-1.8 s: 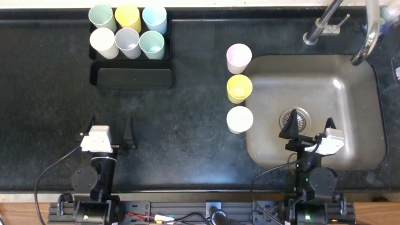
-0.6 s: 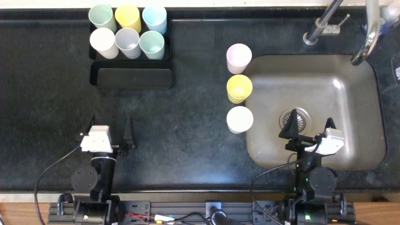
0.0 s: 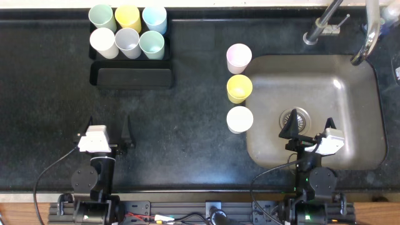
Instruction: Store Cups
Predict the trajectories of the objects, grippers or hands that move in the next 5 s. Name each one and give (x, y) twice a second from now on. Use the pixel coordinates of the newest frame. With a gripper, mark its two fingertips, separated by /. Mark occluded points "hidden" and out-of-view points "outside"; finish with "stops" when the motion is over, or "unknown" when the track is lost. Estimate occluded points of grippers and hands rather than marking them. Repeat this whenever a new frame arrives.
pink cup: (239, 58) (239, 58) (239, 58) (239, 58) (239, 58) (239, 58) (238, 58) (235, 58) (179, 51) (104, 48) (99, 69)
robot's left gripper: (92, 116)/(126, 116) (106, 115)/(133, 110) (174, 50)/(205, 45) (221, 53)/(252, 50) (211, 53)/(242, 47) (209, 58)/(238, 50) (209, 64)/(237, 56) (222, 60)/(224, 60) (210, 51)/(210, 51) (89, 59)/(90, 59) (86, 81)/(86, 81)

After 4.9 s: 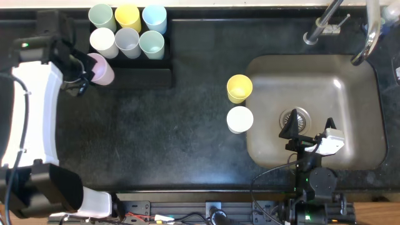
yellow cup: (239, 89) (239, 89) (239, 89) (239, 89) (239, 89) hidden hidden hidden (239, 89) (239, 90) (227, 90)
robot's left gripper: (89, 81)/(89, 80) (87, 77)/(88, 77) (91, 78)/(91, 77) (91, 79)/(92, 79) (94, 81)/(94, 81) (86, 95)/(101, 69) (141, 68)/(172, 54) (212, 94)/(244, 95) (205, 97)/(236, 97) (208, 96)/(236, 95) (226, 92)/(227, 92)

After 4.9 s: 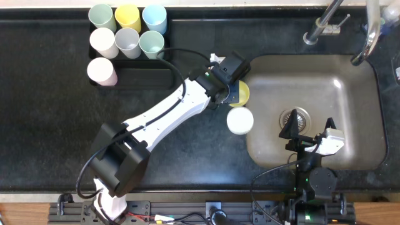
yellow cup: (237, 93) (187, 75) (144, 62) (135, 67) (130, 67) (128, 64) (129, 65) (129, 68) stops
robot's left gripper: (224, 95)/(226, 95) (197, 67)/(198, 67) (131, 70)/(131, 70) (120, 76)/(120, 75) (119, 78)/(119, 78) (119, 73)/(120, 72) (122, 76)/(122, 76) (119, 79)/(125, 71) (112, 85)/(131, 62) (78, 93)/(108, 69) (91, 120)/(120, 111)

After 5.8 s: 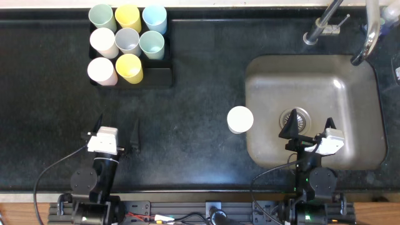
robot's right gripper: (297, 111)/(331, 119) (297, 111)/(331, 119) (297, 111)/(331, 119) (297, 111)/(331, 119) (294, 111)/(328, 118) (289, 113)/(323, 117) (305, 119)/(347, 122) (263, 127)/(294, 111) (248, 126)/(274, 109) (247, 123)/(273, 108) (256, 114)/(256, 114)

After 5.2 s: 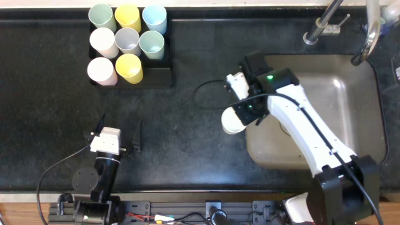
white cup: (234, 120) (202, 90) (174, 66) (164, 67) (158, 68) (157, 70) stops
robot's right gripper: (247, 114)/(247, 114) (229, 62)/(229, 62) (185, 59)/(185, 59) (173, 53)/(173, 53) (171, 61)/(171, 61) (170, 62)/(170, 62) (171, 66)/(171, 66) (168, 69)/(174, 62) (164, 75)/(183, 52) (207, 45)/(238, 25) (288, 87)/(326, 93)

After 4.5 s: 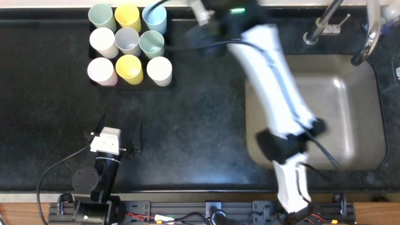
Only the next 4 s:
robot's right gripper: (207, 45)/(238, 25) (288, 87)/(326, 93) (307, 94)/(339, 111) (310, 100)/(338, 112) (305, 109)/(332, 121) stops

